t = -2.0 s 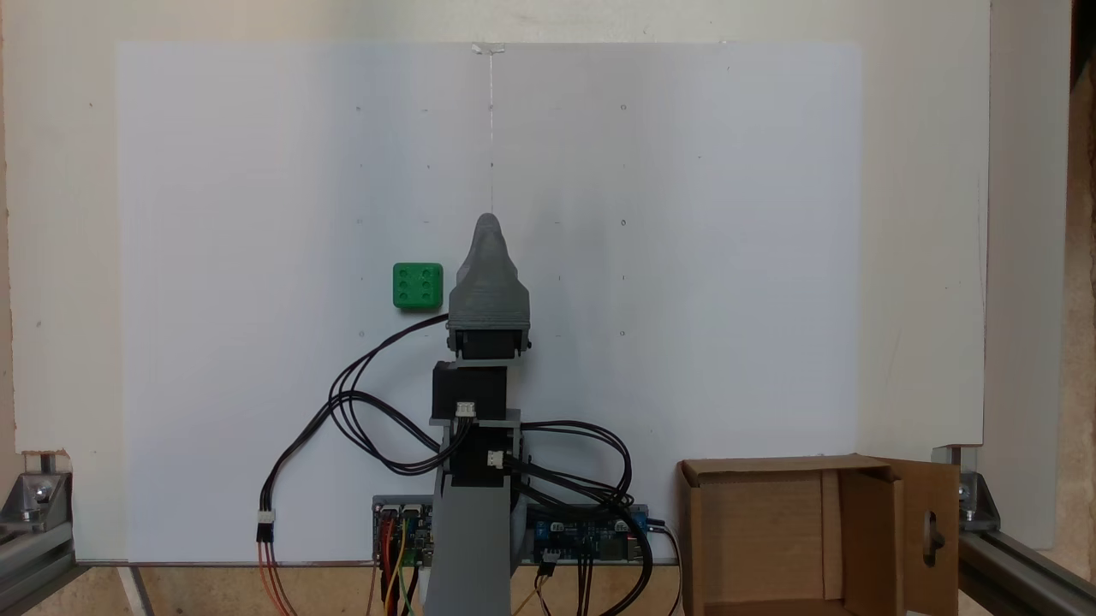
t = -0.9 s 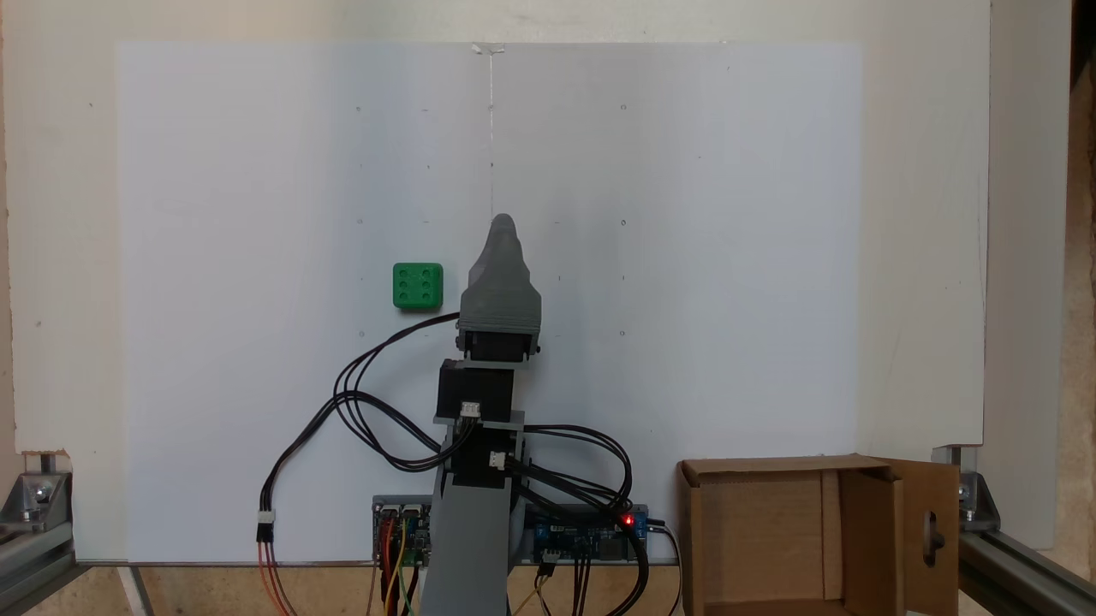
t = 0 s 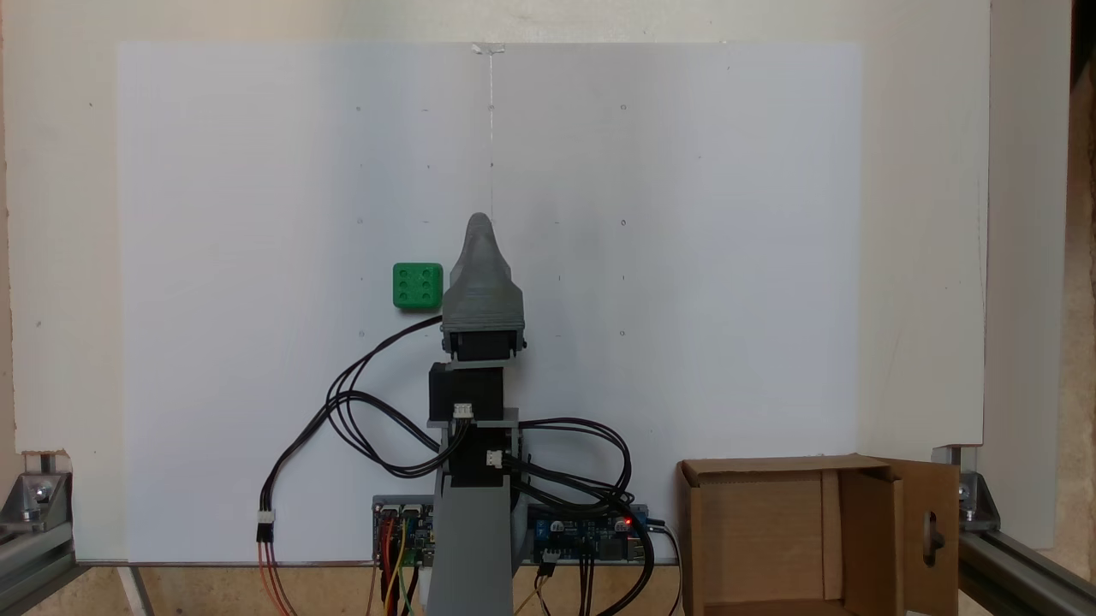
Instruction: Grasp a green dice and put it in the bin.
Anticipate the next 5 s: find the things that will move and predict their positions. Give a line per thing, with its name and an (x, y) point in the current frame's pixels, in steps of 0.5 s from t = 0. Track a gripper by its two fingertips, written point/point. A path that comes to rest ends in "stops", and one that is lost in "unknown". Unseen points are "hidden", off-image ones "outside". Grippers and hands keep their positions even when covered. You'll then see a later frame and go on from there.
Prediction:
gray robot gripper: (478, 216)/(479, 219) (507, 222)/(504, 219) (499, 151)/(498, 173) (438, 204)/(445, 254) (431, 271)/(437, 329) (430, 250)/(428, 324) (424, 244)/(421, 318) (412, 244)/(411, 316) (411, 247)/(410, 318) (413, 237)/(412, 311) (417, 235)/(415, 311)

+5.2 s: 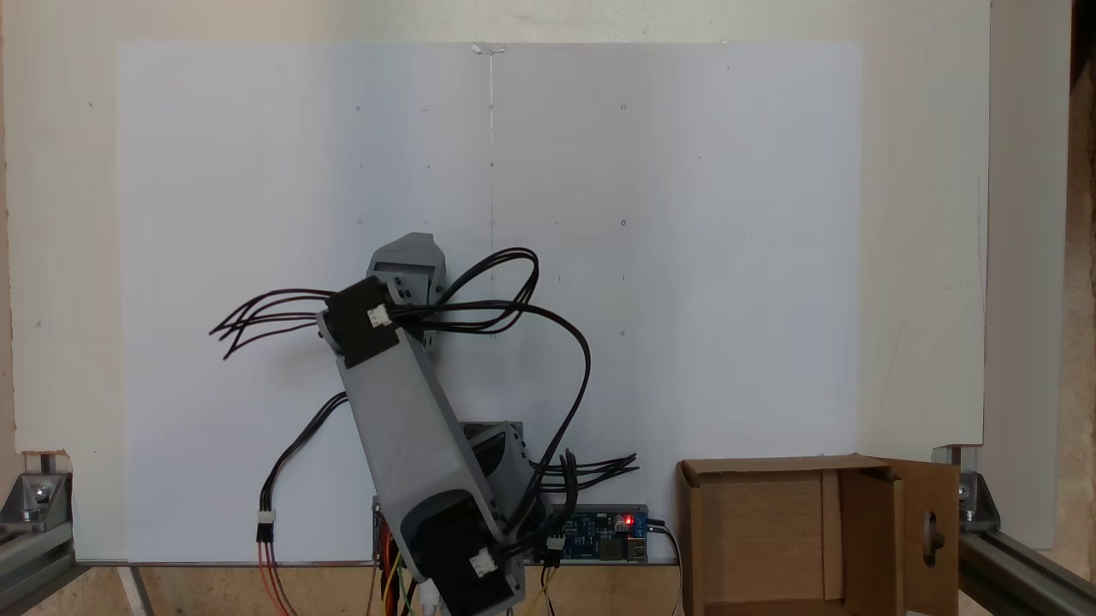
green dice: hidden hidden hidden hidden hidden hidden hidden hidden hidden (806, 503) (807, 538)
gray robot gripper: (418, 234)/(416, 311) (419, 233)/(418, 310) (421, 233)/(419, 310) (420, 238)/(420, 310) (420, 256)/(420, 310) (466, 255)/(461, 303) (524, 248)/(512, 295) (582, 241)/(563, 287) (742, 387)/(701, 410) (834, 503)/(780, 511) (840, 550)/(771, 554)

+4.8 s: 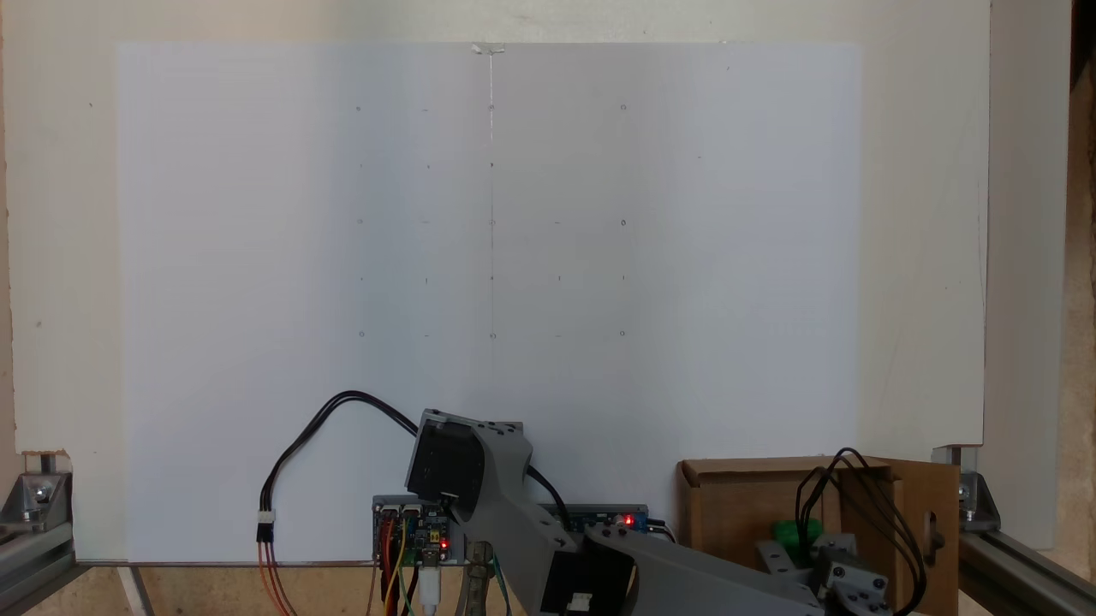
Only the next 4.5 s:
green dice: (800, 544) (817, 529) (803, 530) stops
gray robot gripper: (829, 548)/(772, 551) (858, 554)/(769, 558) (783, 326)/(726, 365) (562, 162)/(553, 192) (505, 177)/(503, 188) (495, 195)/(495, 203) (485, 212)/(486, 215) stops

